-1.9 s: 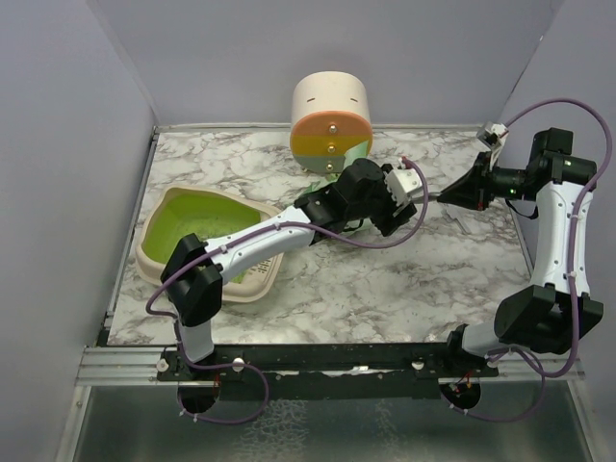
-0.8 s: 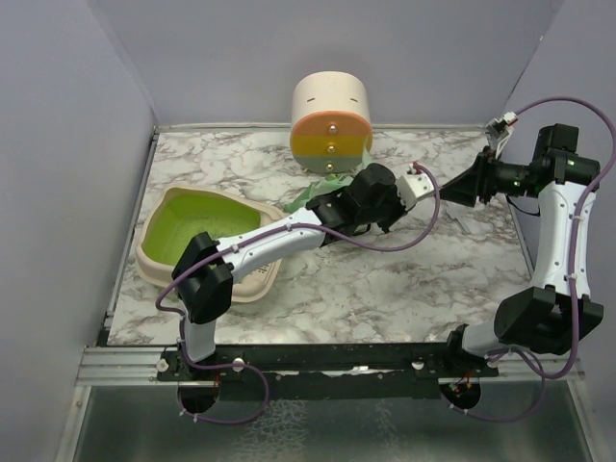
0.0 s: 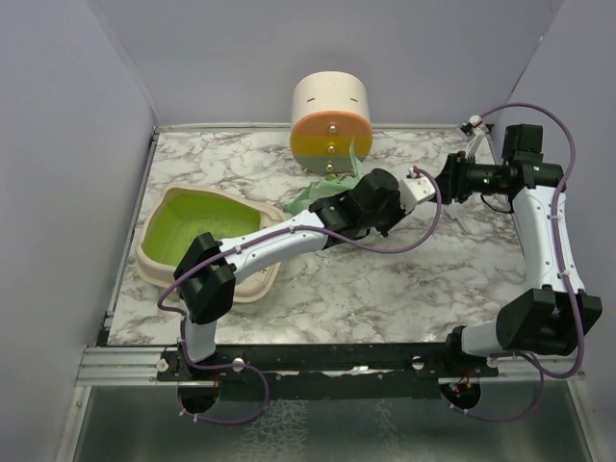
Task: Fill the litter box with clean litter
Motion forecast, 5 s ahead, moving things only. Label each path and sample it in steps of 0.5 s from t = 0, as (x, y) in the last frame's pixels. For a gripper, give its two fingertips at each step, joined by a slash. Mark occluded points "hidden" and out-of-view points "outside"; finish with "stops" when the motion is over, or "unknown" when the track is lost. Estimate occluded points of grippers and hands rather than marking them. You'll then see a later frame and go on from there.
metal scoop: (414, 197) (409, 199) (397, 200) (385, 200) (379, 202) hidden hidden hidden hidden hidden hidden
robot's left gripper: (401, 215)/(402, 216) (400, 216)/(402, 218) (386, 182)/(402, 208) (328, 178)/(347, 203) (315, 174)/(334, 198) (319, 178)/(334, 198) (336, 195)/(336, 196) (337, 193)/(337, 194) (338, 192)/(339, 193) stops
robot's right gripper: (416, 195)/(422, 193) (413, 198)/(417, 197) (410, 200)/(414, 199) (403, 194)/(407, 192) (396, 195)/(402, 192) (384, 199)/(389, 196) (375, 200)/(380, 197) (366, 203)/(371, 199) (358, 205)/(362, 202) (355, 209)/(358, 206) (353, 211)/(357, 209)

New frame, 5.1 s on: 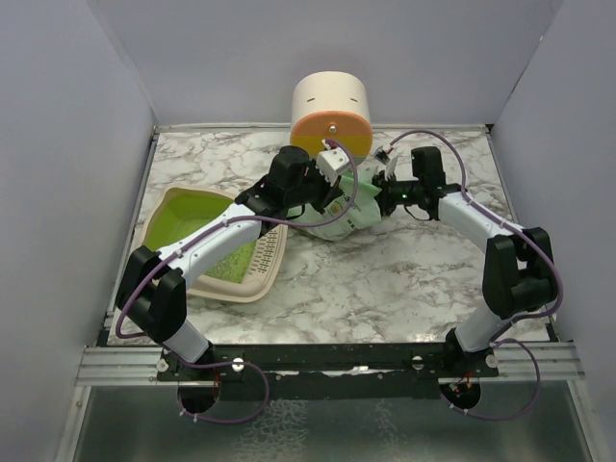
metal scoop: hidden hidden hidden (364, 206) (369, 201) (378, 193) (391, 185) (408, 174) (413, 168) (415, 153) (379, 152)
robot's left gripper: (343, 191)/(343, 192) (334, 176)/(347, 191) (325, 166)/(340, 184) (320, 162)/(337, 179) (322, 167)/(333, 178) (316, 175)/(326, 185) (314, 178)/(325, 189) (312, 177)/(323, 187) (308, 174)/(319, 185) (302, 174)/(314, 184) (292, 175)/(305, 185)
robot's right gripper: (353, 212)/(356, 209) (351, 213)/(354, 211) (355, 207)/(357, 205) (371, 200)/(372, 199) (390, 193)/(391, 192) (397, 181)/(399, 181) (417, 176)/(419, 178) (438, 166)/(439, 168) (446, 160)/(447, 162) (445, 144)/(445, 147) (410, 139)/(409, 141)

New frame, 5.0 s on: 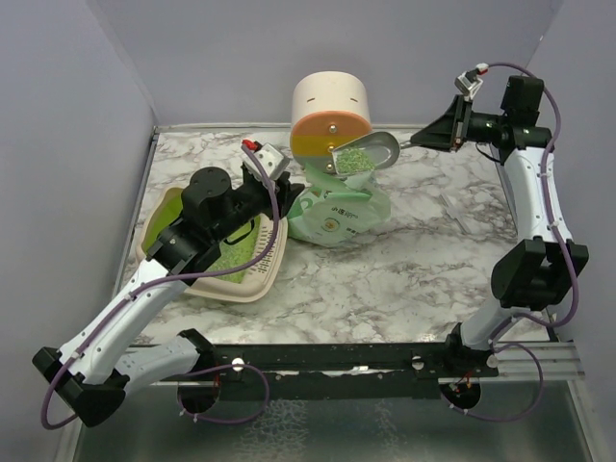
metal scoop: (378, 152) (348, 154) (315, 165) (286, 173) (259, 180) (250, 181) (239, 182) (228, 182) (228, 183) (257, 179) (331, 166)
robot's left gripper: (293, 175)/(305, 185) (290, 176)/(303, 186) (286, 181)/(298, 190) (283, 185)/(295, 194) (282, 190)/(294, 199) (280, 198)/(291, 207) (274, 207)/(286, 216) (270, 209)/(281, 217) (261, 210)/(273, 218) (260, 208)/(274, 218) (271, 190)/(286, 200)
robot's right gripper: (410, 138)/(410, 141) (376, 137)/(376, 139) (336, 146)/(336, 148) (303, 157)/(303, 158) (275, 164)/(276, 162) (268, 164)/(269, 162) (252, 167)/(255, 163) (242, 169)/(245, 163) (237, 179)/(239, 172) (248, 172)/(251, 165) (336, 115)/(342, 109)

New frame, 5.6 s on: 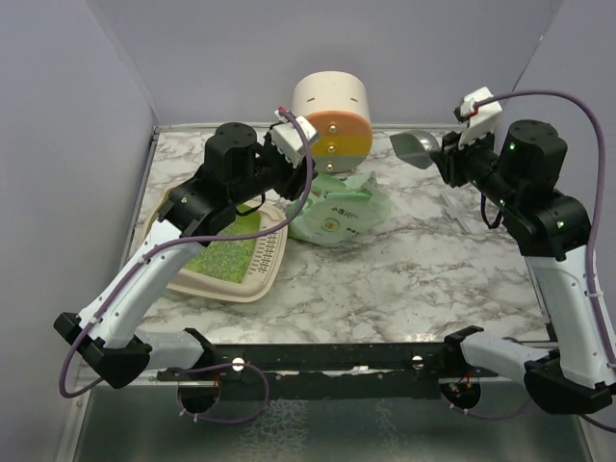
metal scoop: (420, 150) (409, 169) (399, 187) (387, 192) (373, 195) (371, 195) hidden hidden hidden hidden hidden
robot's left gripper: (304, 156)/(319, 173) (329, 181)/(340, 204) (332, 186)/(343, 209) (337, 196)/(338, 197) (326, 191)/(327, 192) (328, 190)/(328, 191) (331, 189)/(332, 190) (335, 186)/(336, 187) (336, 187)/(336, 188) (337, 190)/(338, 191) (340, 192)/(340, 193)
robot's right gripper: (432, 151)/(442, 146) (433, 175)/(442, 171) (412, 180)/(420, 175) (397, 183)/(404, 179) (380, 183)/(386, 180) (373, 184)/(378, 181) (368, 181)/(372, 177) (376, 194)/(381, 191) (377, 198)/(382, 195) (378, 202)/(383, 198) (371, 192)/(376, 189)

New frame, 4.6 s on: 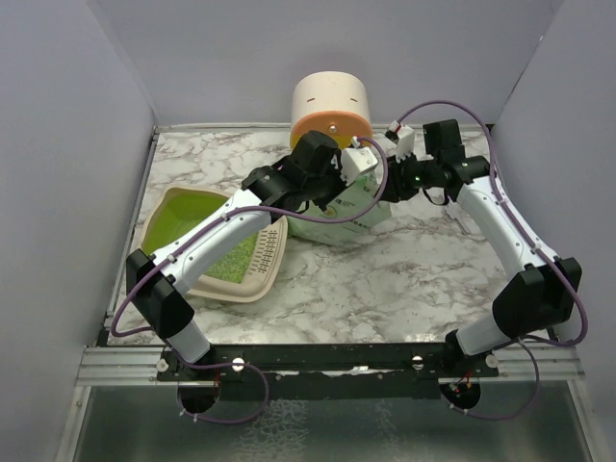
light green litter bag: (340, 206) (340, 207) (340, 207) (340, 208) (338, 209) (337, 210) (336, 213) (337, 216) (339, 218) stops
robot's left gripper: (338, 190)/(338, 191) (341, 193)/(341, 194) (343, 192)/(343, 193) (345, 195)/(345, 196) (347, 198)/(348, 198) (353, 198)/(354, 199) (354, 195)/(354, 196) (357, 194)/(357, 195) (351, 194)/(353, 196) (349, 172)/(354, 178) (340, 176)/(345, 183)
robot's right gripper: (376, 197)/(381, 193) (370, 191)/(375, 188) (367, 183)/(372, 180) (364, 202)/(368, 200) (358, 204)/(362, 201) (355, 205)/(358, 203) (353, 204)/(355, 202) (357, 200)/(359, 199) (362, 191)/(363, 190) (374, 185)/(374, 186) (394, 182)/(395, 184)

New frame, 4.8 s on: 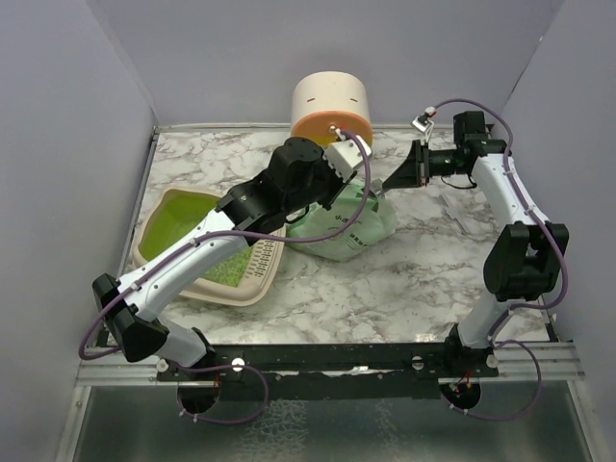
metal scoop: (369, 196) (387, 193) (404, 190) (418, 184) (422, 179) (425, 169) (423, 160) (393, 154) (363, 153) (333, 162) (302, 170)
robot's left gripper: (344, 175)/(349, 181) (334, 172)/(340, 179) (330, 174)/(336, 180) (328, 176)/(333, 182) (322, 175)/(328, 181) (321, 176)/(326, 183) (319, 178)/(325, 184) (313, 181)/(319, 187) (312, 186)/(317, 191) stops
robot's right gripper: (383, 184)/(384, 185) (406, 178)/(407, 179) (428, 175)/(429, 177) (446, 170)/(447, 172) (452, 165)/(452, 168) (457, 155)/(457, 158) (458, 145)/(457, 149) (427, 131)/(426, 135) (392, 131)/(391, 134) (354, 139)/(353, 142) (315, 152)/(315, 154)

